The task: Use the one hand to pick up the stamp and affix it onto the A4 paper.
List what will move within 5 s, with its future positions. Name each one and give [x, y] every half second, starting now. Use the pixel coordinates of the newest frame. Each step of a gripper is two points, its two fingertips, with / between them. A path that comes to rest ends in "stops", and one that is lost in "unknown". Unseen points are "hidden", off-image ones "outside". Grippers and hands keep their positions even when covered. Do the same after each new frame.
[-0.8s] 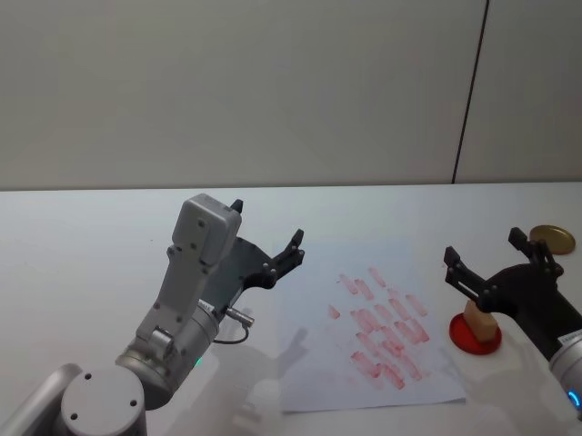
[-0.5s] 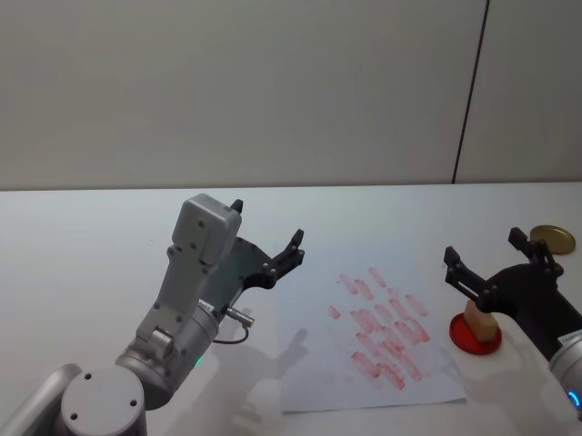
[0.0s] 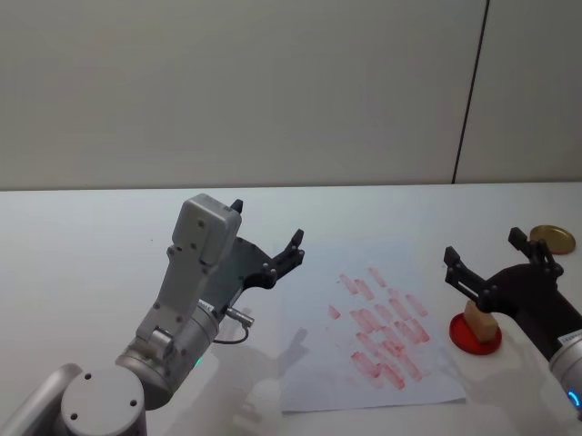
wooden stamp: [480, 321] [480, 321] [480, 321] [480, 321] [480, 321] [481, 321] [483, 321] [486, 321] [486, 319] [479, 274] [445, 269]
right gripper: [449, 249]/[514, 230] [452, 246]/[517, 228] [454, 254]/[515, 241] [448, 275]/[507, 263] [454, 289]/[504, 279] [460, 300]/[501, 292] [467, 303]/[497, 297] [475, 305]/[492, 301] [476, 302]/[493, 299] [468, 260]/[486, 255] [436, 255]/[454, 250]

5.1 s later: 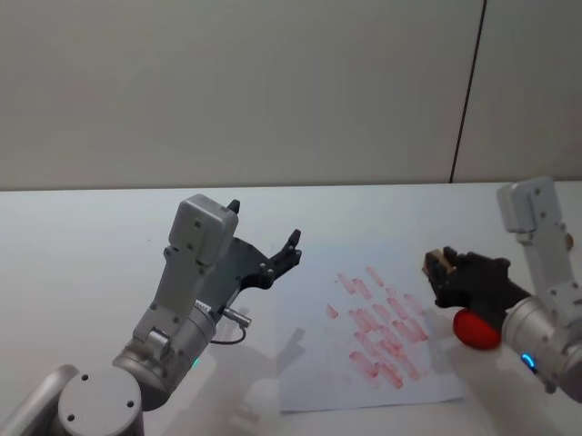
wooden stamp: [438, 268] [429, 304] [427, 330] [428, 343] [426, 349] [414, 348] [407, 345] [413, 331] [434, 285] [472, 266] [498, 285]
white A4 paper with red marks: [359, 327] [359, 327] [359, 327] [359, 329] [358, 331] [346, 332] [340, 331] [341, 327] stops
right gripper: [429, 254]/[447, 249] [419, 290]/[437, 284] [418, 317]/[436, 310] [419, 329]/[436, 322] [416, 336]/[433, 330] [403, 338]/[420, 330] [396, 336]/[413, 328] [402, 322]/[419, 314] [423, 274]/[441, 267] [461, 254]/[480, 248] [486, 273]/[505, 268]

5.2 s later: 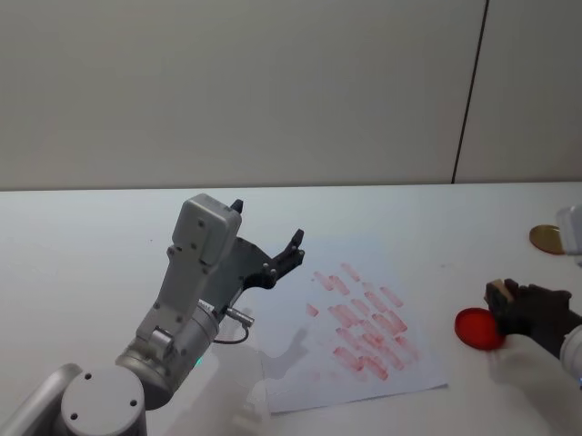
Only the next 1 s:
wooden stamp: [502, 299] [497, 310] [494, 319]
right gripper: [489, 285]/[508, 281] [477, 292]/[512, 283] [467, 297]/[515, 284]

